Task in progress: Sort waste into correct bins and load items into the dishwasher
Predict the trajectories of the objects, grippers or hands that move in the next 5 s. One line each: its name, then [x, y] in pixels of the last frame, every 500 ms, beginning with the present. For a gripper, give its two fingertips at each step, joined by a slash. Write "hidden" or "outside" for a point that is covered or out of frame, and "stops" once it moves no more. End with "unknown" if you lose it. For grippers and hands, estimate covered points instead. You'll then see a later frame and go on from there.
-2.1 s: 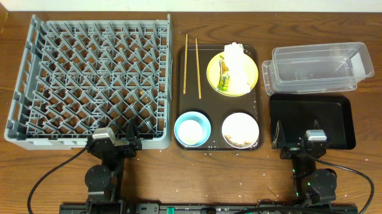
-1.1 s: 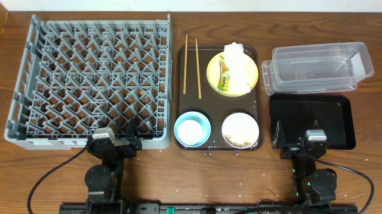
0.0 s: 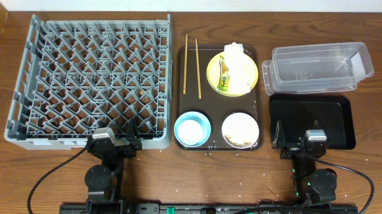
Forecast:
white paper napkin: [237, 68] [237, 68] [237, 68] [237, 68] [237, 68] [237, 68] [274, 51] [317, 31] [309, 59] [307, 64] [307, 64]
green and orange snack wrapper: [224, 74] [224, 74] [224, 74] [224, 74] [224, 74] [224, 74] [224, 74] [224, 74] [224, 74] [224, 74] [237, 63]
robot's left gripper: [105, 124]/[132, 121] [105, 124]/[131, 121] [105, 124]/[132, 121] [115, 121]/[140, 121] [108, 94]/[136, 89] [116, 97]/[143, 93] stops
robot's right gripper: [280, 121]/[314, 121] [280, 121]/[314, 121] [276, 122]/[309, 120] [269, 122]/[303, 112] [253, 72]/[283, 64] [232, 71]/[253, 66] [242, 76]/[242, 76] [300, 52]/[300, 52] [291, 38]/[304, 50] [226, 59]/[236, 58] [228, 72]/[228, 72]

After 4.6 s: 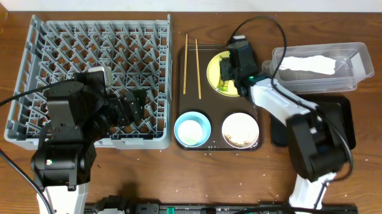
green and orange snack wrapper: [224, 74] [239, 62] [264, 60] [297, 71] hidden hidden hidden [298, 77] hidden hidden hidden
white cup: [190, 131] [190, 131] [190, 131] [190, 131] [192, 128] [199, 111] [205, 94] [210, 81] [205, 84] [201, 88] [178, 94]
robot's left gripper: [117, 97]/[144, 93] [117, 97]/[144, 93] [117, 97]/[144, 93] [117, 97]/[144, 93] [117, 97]/[144, 93] [117, 97]/[144, 93] [118, 97]/[144, 93] [142, 82]/[163, 83] [177, 85]/[187, 89] [186, 87]/[193, 92] [192, 91]/[200, 99]
robot's right gripper: [226, 62]/[235, 61] [229, 73]/[229, 73] [293, 50]/[293, 50] [305, 53]/[319, 66] [240, 71]/[256, 71] [197, 122]/[207, 114] [205, 125]/[205, 125] [228, 59]/[228, 59] [207, 75]/[207, 75] [203, 76]/[203, 76] [198, 79]/[198, 79]

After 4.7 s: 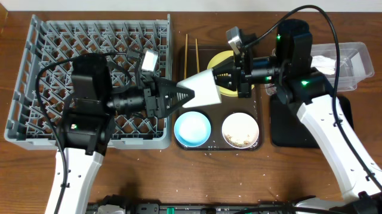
white cup: [199, 89] [164, 96] [129, 104] [93, 111] [92, 122] [98, 127] hidden hidden hidden hidden hidden
white bowl: [241, 130] [241, 130] [241, 130] [241, 130] [241, 130] [241, 130] [241, 130] [241, 130] [242, 130] [243, 125] [262, 104]
rice and food scraps: [240, 134] [240, 134] [240, 134] [240, 134] [240, 134] [240, 134] [240, 134] [241, 134] [241, 134] [242, 129] [263, 109]
robot's left gripper: [186, 87]/[194, 94] [194, 92]/[199, 99] [162, 99]/[174, 96] [84, 129]/[99, 115] [81, 132]/[95, 119] [89, 131]/[108, 111] [112, 117]/[131, 107] [134, 120]/[158, 120] [125, 119]/[156, 120] stops
robot's right gripper: [202, 77]/[202, 77] [199, 80]/[199, 80] [217, 69]/[222, 60] [227, 77]/[240, 73] [227, 79]/[241, 75] [228, 82]/[241, 78] [232, 90]/[244, 87] [219, 120]/[226, 119] [222, 127]/[226, 127] [226, 127]/[226, 127] [248, 96]/[248, 96]

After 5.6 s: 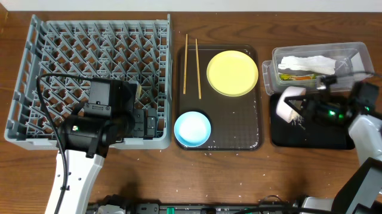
white bowl: [290, 103] [291, 104] [299, 104] [301, 106] [297, 105] [278, 107] [245, 113] [245, 124] stops
rice and food scraps: [295, 117] [294, 124] stops
robot's left gripper: [125, 119]/[156, 120] [125, 119]/[156, 120] [125, 119]/[156, 120] [125, 119]/[156, 120] [125, 119]/[156, 120] [125, 119]/[156, 120] [125, 119]/[156, 120] [127, 116]/[158, 116] [148, 93]/[173, 87] [173, 68]/[202, 67] [186, 70]/[200, 70]
robot's right gripper: [287, 99]/[287, 99] [288, 101]/[288, 101] [300, 101]/[300, 101] [300, 102]/[300, 102] [298, 101]/[298, 101] [261, 105]/[261, 105] [232, 124]/[232, 124] [228, 116]/[241, 112] [264, 76]/[280, 77] [264, 85]/[286, 88] [312, 87]/[340, 104]

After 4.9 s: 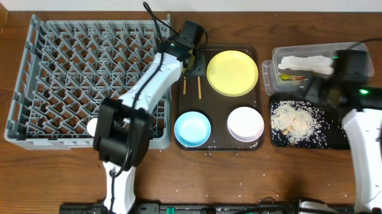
wooden chopstick: [198, 68] [198, 68] [197, 69] [194, 66] [162, 61] [160, 71] [158, 72] stops
robot's left gripper: [185, 68]/[200, 68] [193, 66]/[203, 67] [196, 68]/[198, 68] [194, 66]/[195, 66] [161, 59]/[162, 59] [158, 68]/[160, 68] [161, 56]/[173, 57] [183, 65]/[193, 67] [184, 70]/[191, 71] [188, 74]/[189, 74] [183, 66]/[184, 66]
robot's right gripper: [304, 87]/[335, 101] [313, 87]/[340, 105] stops

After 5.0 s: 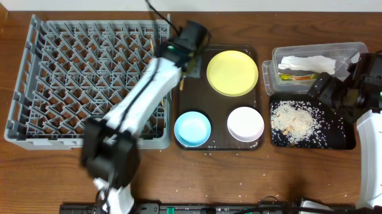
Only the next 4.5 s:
wooden chopstick: [186, 58] [156, 59] [159, 65] [161, 71] [162, 73] stops
robot's left gripper: [183, 66]/[184, 66] [154, 68]/[155, 68] [149, 57]/[157, 57] [148, 51]/[154, 50] [152, 48]/[153, 48] [156, 42]/[157, 42] [151, 45]/[163, 45] [202, 94]/[216, 97] [222, 106]/[239, 110] [225, 117]/[231, 118]

